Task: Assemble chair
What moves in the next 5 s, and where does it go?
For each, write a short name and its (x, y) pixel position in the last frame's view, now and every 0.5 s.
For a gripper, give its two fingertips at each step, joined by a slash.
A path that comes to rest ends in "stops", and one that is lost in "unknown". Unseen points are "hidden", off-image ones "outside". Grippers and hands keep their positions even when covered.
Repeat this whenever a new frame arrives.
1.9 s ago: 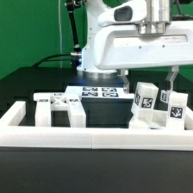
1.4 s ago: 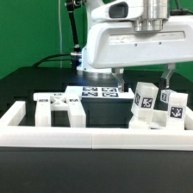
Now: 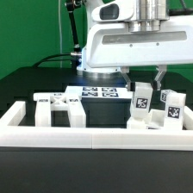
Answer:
white chair leg: (141, 102) (146, 103) (152, 104) (156, 105) (156, 105) (156, 106) (156, 106) (156, 106) (155, 106) (154, 106) (153, 106)
white chair seat: (155, 124) (159, 124) (162, 125) (166, 125) stops
white chair leg: (174, 111) (179, 111) (184, 110) (188, 110) stops
gripper: (135, 91)/(151, 90) (139, 91)/(155, 91) (145, 91)/(160, 92) (154, 93)/(165, 95) (154, 93)/(166, 95) (144, 92)/(174, 95) (141, 94)/(176, 94) (137, 96)/(173, 93) (144, 96)/(165, 94) (147, 96)/(162, 95) (148, 95)/(163, 96)

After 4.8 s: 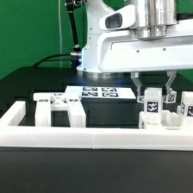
gripper: (146, 95)/(162, 95) (148, 95)/(161, 96) (150, 95)/(161, 97) (148, 95)/(177, 97) (142, 96)/(178, 95) (139, 96)/(174, 94) (139, 97)/(170, 95) (147, 96)/(162, 95) (144, 96)/(160, 96) (147, 95)/(160, 97) (152, 95)/(161, 97)

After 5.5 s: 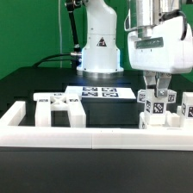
gripper: (153, 95)/(160, 97) (145, 94)/(170, 98) (140, 96)/(175, 98) (139, 98)/(175, 99) (140, 99)/(166, 98) (146, 99)/(161, 98) (148, 99)/(164, 100) (151, 98)/(162, 100) (153, 98)/(161, 100) (150, 97)/(165, 101) (140, 97)/(171, 101)

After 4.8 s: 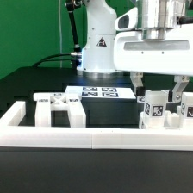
gripper: (144, 96)/(171, 101) (136, 97)/(171, 101) (135, 98)/(171, 100) (136, 99)/(170, 99) (145, 99)/(161, 99) (146, 98)/(162, 100) (149, 98)/(163, 100) (151, 97)/(160, 100) (149, 97)/(159, 100) (140, 96)/(170, 100) (134, 97)/(170, 100)

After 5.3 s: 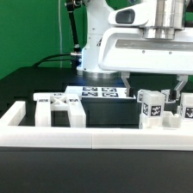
white chair leg: (153, 110) (153, 110) (150, 109) (146, 108) (144, 107) stops
white chair seat: (166, 125) (166, 125) (164, 125) (161, 124) (160, 124) stops
white chair leg: (188, 111) (188, 111) (187, 112) (184, 111) (181, 111) stops
gripper: (134, 97)/(170, 99) (137, 97)/(165, 99) (144, 97)/(160, 99) (140, 96)/(155, 98) (131, 93)/(161, 98) (130, 80)/(165, 83) (130, 82)/(165, 85) (129, 83)/(164, 86) (128, 98)/(161, 101) (127, 106)/(160, 109) (128, 118)/(160, 122)

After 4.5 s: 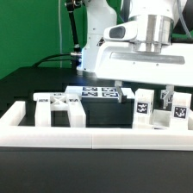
white chair leg: (144, 107) (144, 107) (143, 107) (145, 100) (147, 92) (142, 92) (137, 88) (132, 90) (124, 99) (117, 109) (116, 115)
white chair seat: (160, 124) (160, 124) (159, 124) (161, 117) (162, 109) (158, 106) (153, 99) (148, 95) (142, 99) (136, 105) (141, 108)
white chair leg: (181, 111) (181, 111) (180, 111) (182, 105) (185, 97) (181, 97) (175, 93) (169, 96) (159, 106) (149, 117) (144, 122)
gripper: (127, 106)/(160, 109) (128, 118)/(160, 122) (128, 120)/(152, 123) (139, 121)/(141, 121) (137, 107)/(139, 107) (135, 101)/(136, 101) (130, 90)/(131, 90) (123, 87)/(125, 88) (120, 85)/(121, 86) (112, 92)/(114, 92) (99, 92)/(122, 97)

